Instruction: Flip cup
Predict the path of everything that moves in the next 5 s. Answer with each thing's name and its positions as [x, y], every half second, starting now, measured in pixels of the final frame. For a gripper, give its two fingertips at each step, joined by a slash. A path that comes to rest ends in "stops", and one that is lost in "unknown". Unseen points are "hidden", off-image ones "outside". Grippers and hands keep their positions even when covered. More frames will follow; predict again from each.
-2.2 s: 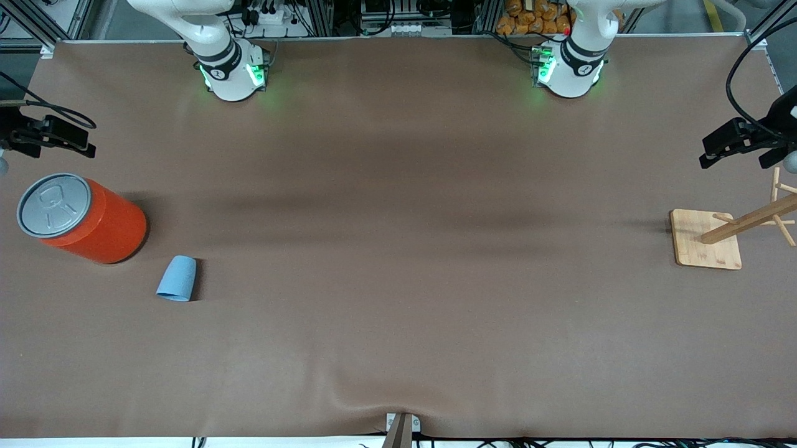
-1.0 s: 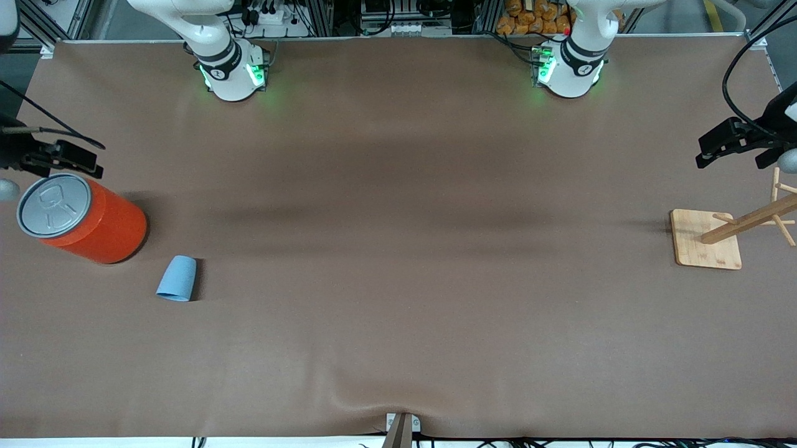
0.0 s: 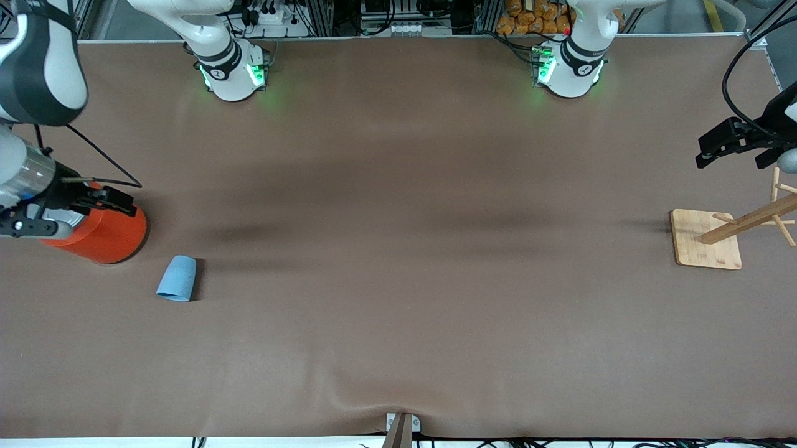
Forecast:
blue cup: [177, 279] [177, 279] [177, 279] [177, 279] [178, 290] [269, 260] [363, 229] [402, 222] [403, 233] stops
robot's left gripper: [700, 164]/[755, 164] [699, 164]/[754, 164] [699, 164]/[754, 164] [700, 164]/[755, 164] [700, 164]/[755, 164] [700, 164]/[754, 164] [694, 160]/[748, 161] [690, 159]/[743, 159] [683, 161]/[736, 163] [659, 166]/[709, 169] [606, 180]/[641, 187]
robot's right gripper: [91, 211]/[133, 212] [121, 237]/[159, 239] [145, 269]/[179, 271] [159, 284]/[192, 284] [166, 299]/[192, 285] [257, 297]/[271, 270] [386, 246]/[386, 220] [409, 235]/[406, 206] [399, 226]/[404, 194] [312, 241]/[340, 216] [197, 274]/[237, 262]

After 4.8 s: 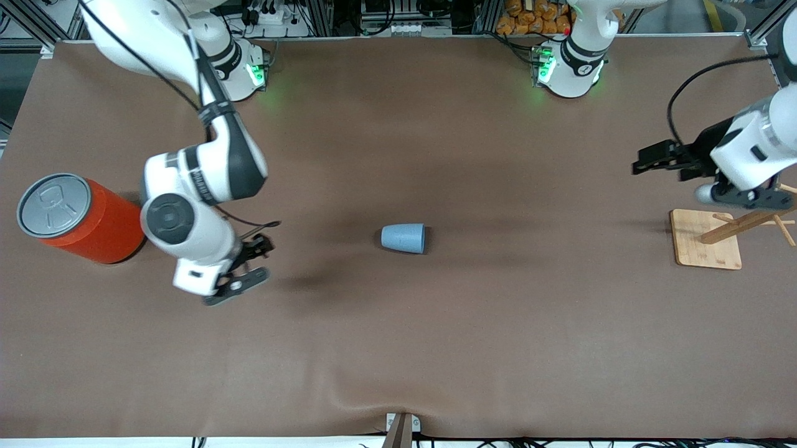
blue cup: [403, 238] [403, 230] [403, 222] [403, 218] [403, 218] [403, 219] [403, 219] [403, 219] [403, 221] [411, 225] [430, 232]
robot's left gripper: [635, 170]/[678, 176] [561, 197]/[585, 201] [519, 199]/[536, 203] [488, 196]/[499, 200] [444, 206]/[453, 208] [429, 211]/[439, 213] [414, 222]/[424, 223] [409, 220]/[418, 221] [408, 222]/[411, 222] [411, 228]/[412, 228] [438, 237]/[439, 237]
robot's right gripper: [227, 272]/[263, 254] [146, 259]/[190, 253] [79, 224]/[125, 223] [68, 177]/[118, 175] [56, 170]/[106, 170] stops

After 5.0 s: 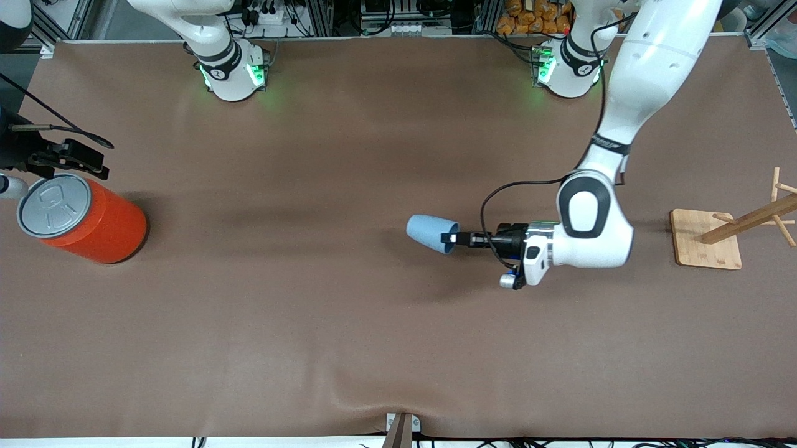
blue cup: [432, 233] [510, 233] [594, 233] [602, 239] [587, 238] [580, 233] stops
robot's left gripper: [442, 237]/[443, 237] [504, 231]/[506, 232] [587, 231]/[589, 231] [594, 239]/[596, 239] [574, 238]/[579, 239] [564, 236]/[594, 239] [583, 233]/[623, 237] [610, 243]/[653, 246] [618, 240]/[663, 243] [649, 186]/[700, 189] [681, 162]/[734, 163]

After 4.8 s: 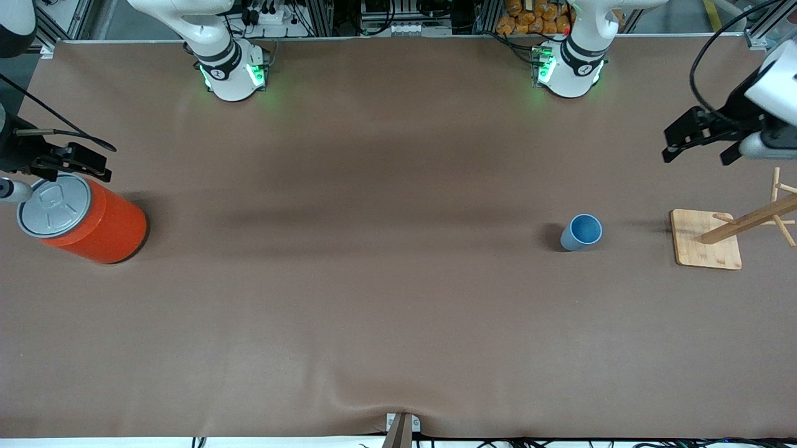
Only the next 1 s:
robot's left gripper: [667, 159]/[720, 161] [680, 175]/[735, 176] [686, 173]/[742, 174]

